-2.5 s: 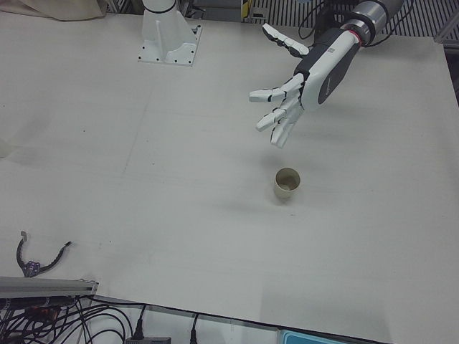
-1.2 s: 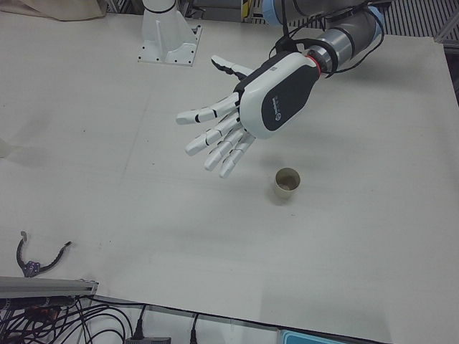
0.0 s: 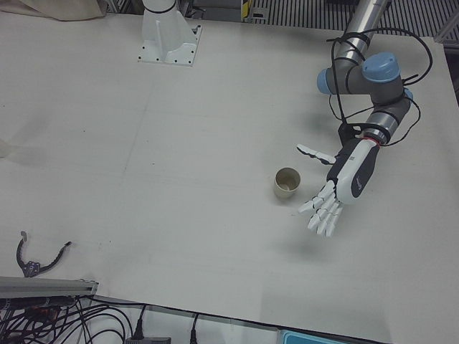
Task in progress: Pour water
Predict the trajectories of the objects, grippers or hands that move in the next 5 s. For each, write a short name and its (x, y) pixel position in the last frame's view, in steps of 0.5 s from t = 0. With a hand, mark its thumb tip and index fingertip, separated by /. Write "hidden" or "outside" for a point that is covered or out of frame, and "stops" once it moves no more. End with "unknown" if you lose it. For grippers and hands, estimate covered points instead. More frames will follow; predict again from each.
beige cup: (287, 183) (287, 183) (287, 183) (287, 183) (287, 183) (287, 183) (287, 183) (287, 183) (286, 180) (282, 168) (278, 157)
right robot hand: (298, 147)/(299, 211) (299, 155)/(302, 215) (299, 158)/(302, 215) (298, 156)/(297, 209) (297, 155)/(292, 203) (295, 152)/(286, 201) (289, 156)/(281, 198) (283, 162)/(277, 194) (279, 164)/(273, 188) (279, 156)/(268, 177) (279, 149)/(264, 166)

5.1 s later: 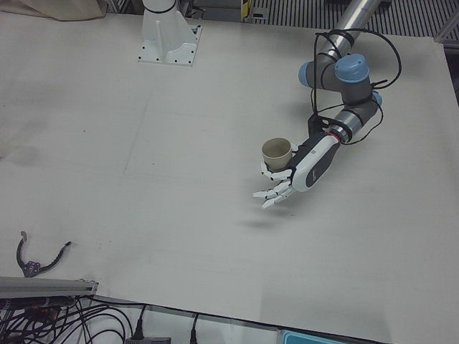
beige cup: (277, 155) (279, 153) (281, 150) (284, 148) (291, 148) stops
right robot hand: (279, 147)/(263, 164) (277, 140)/(265, 162) (275, 132)/(268, 160) (274, 125)/(270, 158) (282, 117)/(275, 158) (279, 124)/(276, 158) (277, 130)/(276, 158) (276, 131)/(276, 158) (275, 131)/(275, 158) (274, 133)/(273, 157) (273, 135)/(273, 157)

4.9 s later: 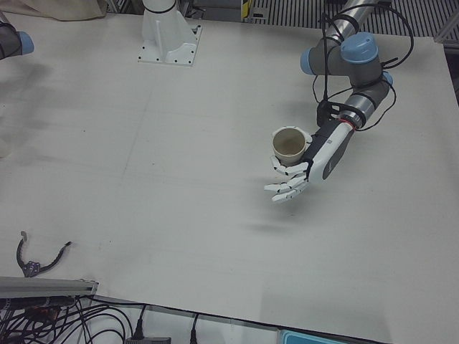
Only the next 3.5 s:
left robot hand: outside outside (4, 117)/(0, 153) (3, 118)/(0, 153) (2, 121)/(0, 154) (1, 124)/(0, 154) (5, 127)/(0, 154) (9, 128)/(0, 153)

